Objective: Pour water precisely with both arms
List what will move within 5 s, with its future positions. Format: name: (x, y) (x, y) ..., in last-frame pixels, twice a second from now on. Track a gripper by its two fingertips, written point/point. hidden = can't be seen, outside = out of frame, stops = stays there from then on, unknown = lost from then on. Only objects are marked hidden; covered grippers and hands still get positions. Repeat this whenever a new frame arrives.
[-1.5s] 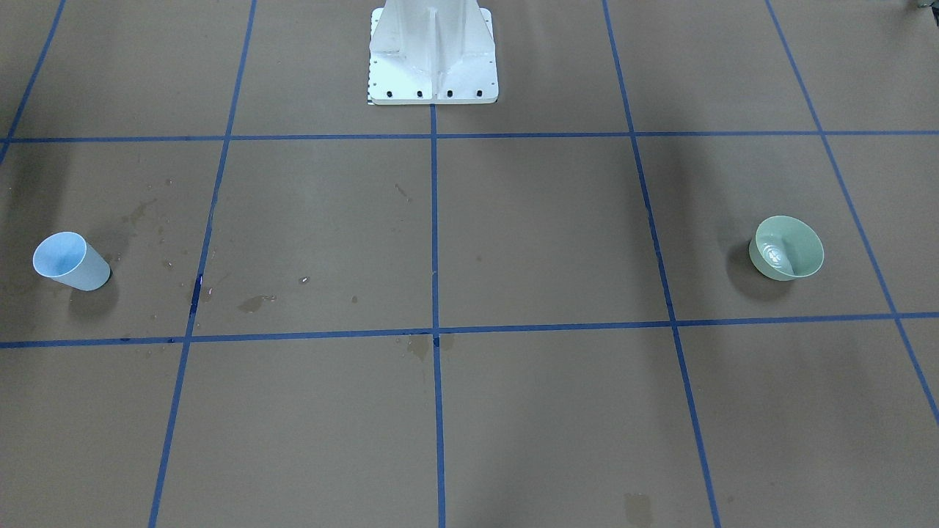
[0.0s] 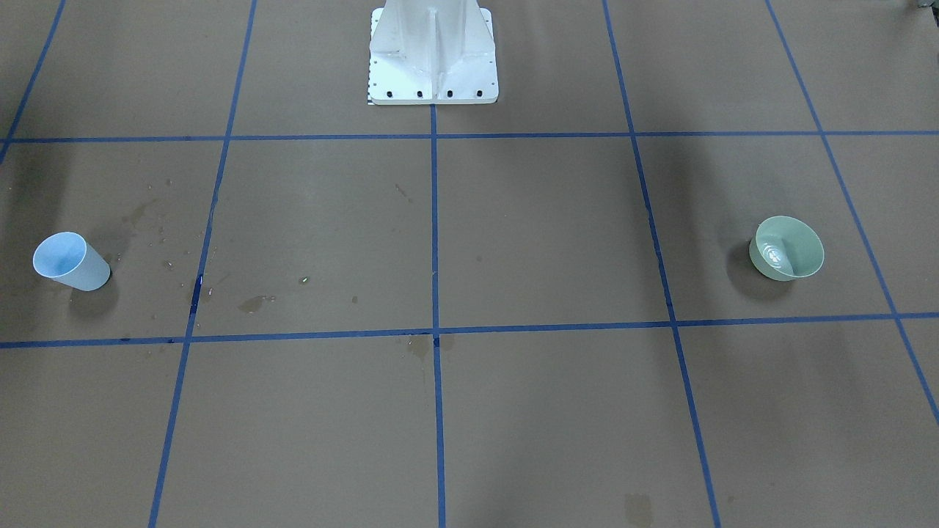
pale green bowl: (786, 248) (786, 248) (786, 248) (785, 248) (782, 249) (777, 246) (738, 251) (692, 260) (541, 259) (455, 264) (433, 269)
robot's left gripper: outside (912, 241)/(869, 248) (861, 245)/(821, 252) (832, 245)/(792, 249) (819, 246)/(789, 250) (799, 245)/(798, 245) (800, 236)/(799, 236) (734, 252)/(733, 253) (563, 250)/(561, 251) (477, 254)/(476, 254) (458, 258)/(456, 259)

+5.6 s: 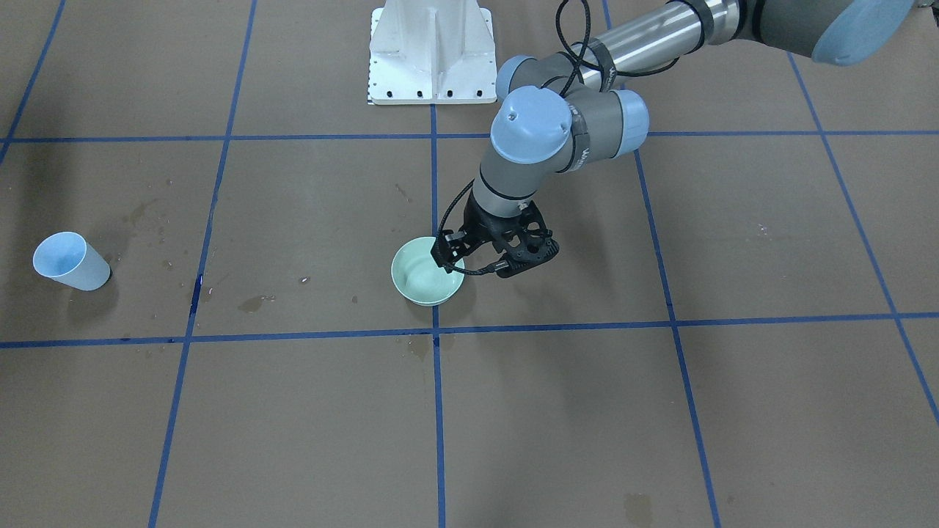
robot's left gripper: (490, 252)/(449, 267) (535, 232)/(487, 248) (544, 228)/(497, 244) (551, 230)/(504, 247) stops
robot's right gripper: outside outside outside (29, 178)/outside (99, 205)/(41, 191) (115, 234)/(60, 220) (118, 251)/(63, 236) (122, 264)/(68, 248) (115, 267)/(60, 250) (106, 271)/(51, 253) (99, 275)/(44, 257)

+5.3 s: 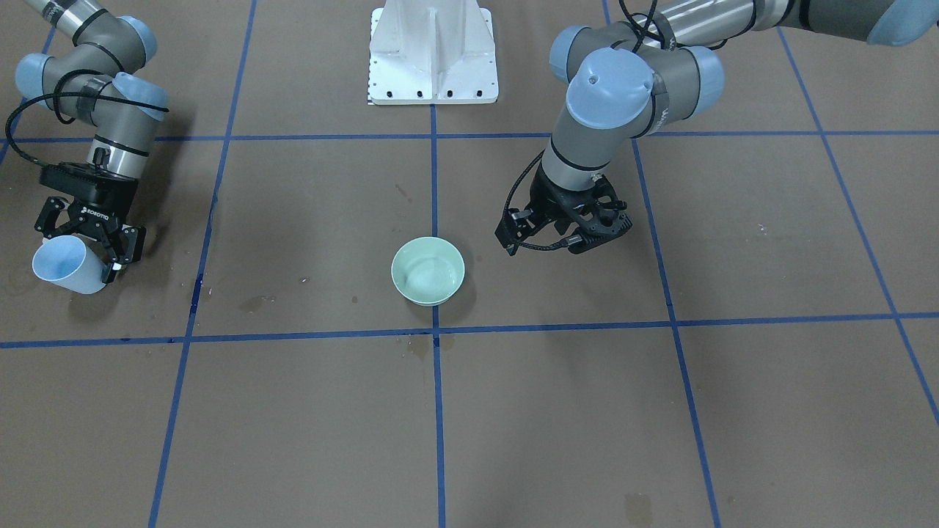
light blue cup: (70, 264) (66, 264) (67, 269) (68, 274) (105, 274) (209, 264) (288, 251) (333, 235) (363, 223) (382, 216) (388, 216)
robot's left gripper: (557, 232)/(511, 249) (557, 231)/(511, 248) (558, 231)/(512, 249) (559, 231)/(513, 249) (560, 229)/(514, 247) (560, 226)/(514, 244) (594, 222)/(546, 236) (627, 230)/(577, 244) (636, 232)/(585, 246) stops
robot's right gripper: (100, 282)/(46, 262) (93, 287)/(39, 266) (88, 294)/(46, 278) (93, 297)/(49, 285) (129, 294)/(78, 294) (241, 280)/(195, 297) (325, 248)/(290, 274) (357, 238)/(327, 265) (384, 221)/(356, 247) (391, 214)/(365, 240) (397, 212)/(371, 237)

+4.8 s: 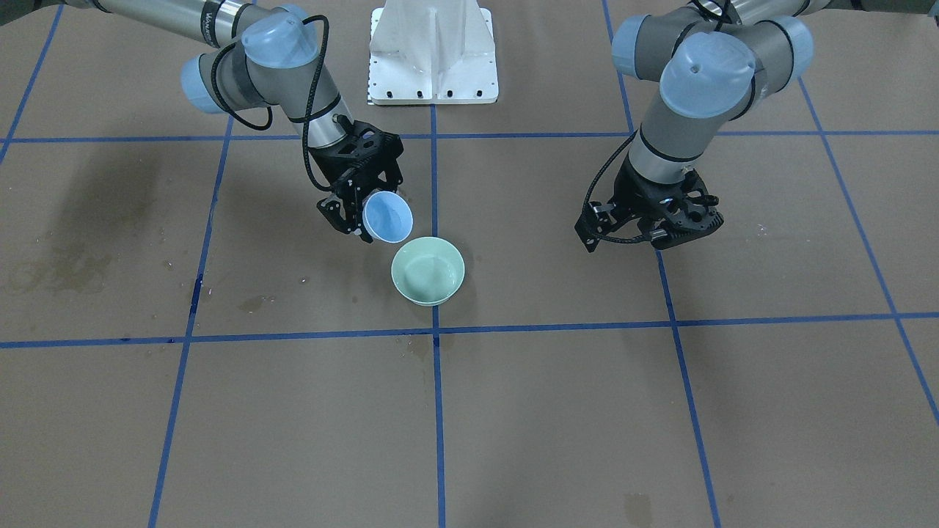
light blue cup: (386, 216) (391, 216) (398, 221) (405, 226) (405, 227) (402, 226) (400, 224) (388, 227) (363, 237) (337, 246) (213, 282)
robot's left gripper: (640, 232)/(590, 246) (640, 232)/(590, 246) (641, 232)/(592, 247) (644, 232)/(594, 247) (646, 232)/(597, 248) (647, 232)/(597, 248) (647, 232)/(597, 248) (647, 232)/(597, 248) (646, 232)/(597, 248) (641, 232)/(592, 247) (593, 227)/(542, 234)
robot's right gripper: (394, 213)/(368, 239) (394, 212)/(369, 237) (396, 212)/(370, 238) (402, 213)/(377, 239) (406, 217)/(382, 243) (401, 215)/(377, 241) (395, 211)/(371, 238) (399, 212)/(375, 238) (405, 214)/(381, 242) (372, 230)/(342, 258) (230, 274)/(178, 298)

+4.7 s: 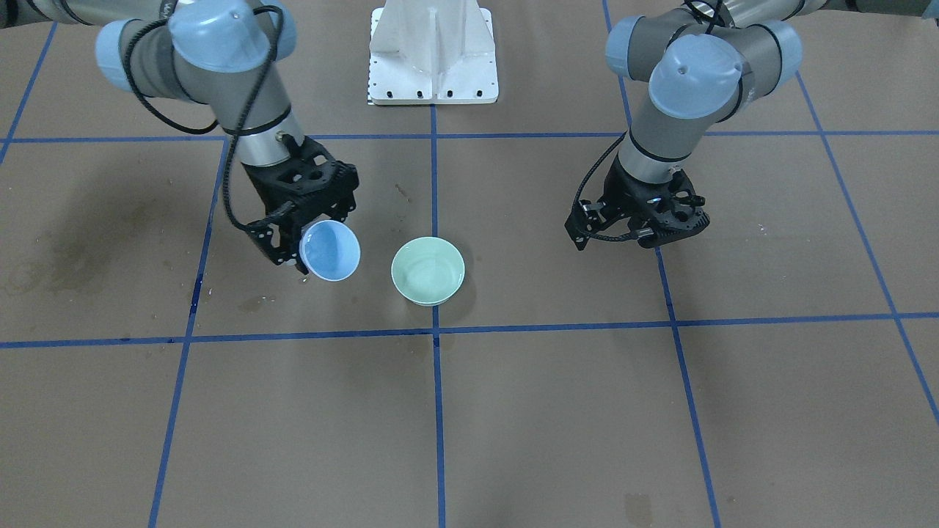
light blue cup: (329, 249) (160, 297) (4, 340) hidden hidden hidden (10, 269) (33, 253) (48, 241) stops
robot's left gripper: (630, 231)/(581, 245) (579, 226)/(528, 230) (548, 231)/(497, 232) (541, 234)/(490, 235) (542, 234)/(491, 236) (542, 233)/(491, 236) (544, 234)/(493, 237) stops
robot's right gripper: (341, 240)/(305, 268) (167, 292)/(107, 311) (31, 351)/outside outside outside outside (31, 283)/outside (67, 265)/(24, 263) (68, 258)/(25, 256) stops

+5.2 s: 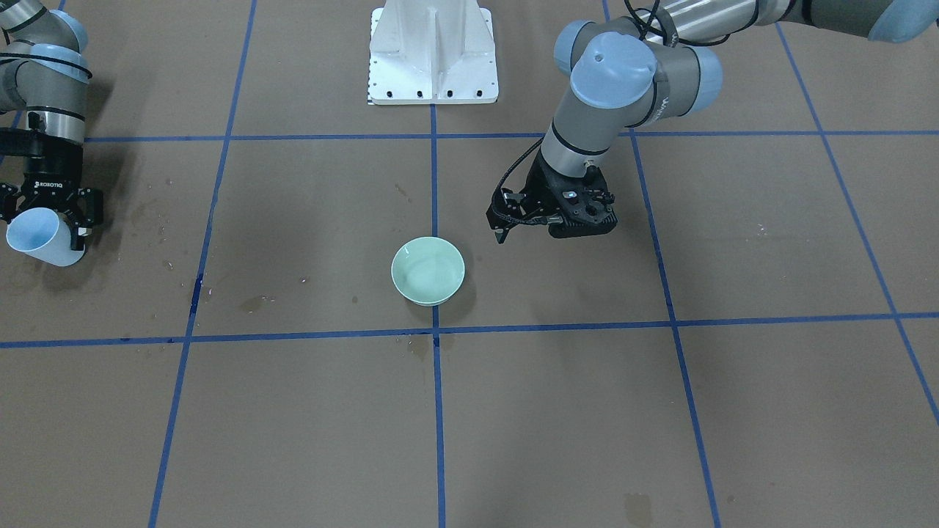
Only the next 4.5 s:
robot's left gripper: (551, 234)/(500, 238) (551, 234)/(500, 238) (553, 234)/(503, 238) (554, 233)/(503, 238) (552, 232)/(502, 237) (533, 231)/(483, 236) (498, 246)/(449, 251) (481, 258)/(435, 264) (469, 265)/(447, 268) (458, 267)/(452, 267)
robot's right gripper: (70, 251)/(17, 248) (61, 244)/(2, 241) (65, 237)/(6, 236) (50, 228)/outside (49, 214)/outside (14, 214)/outside outside outside outside outside

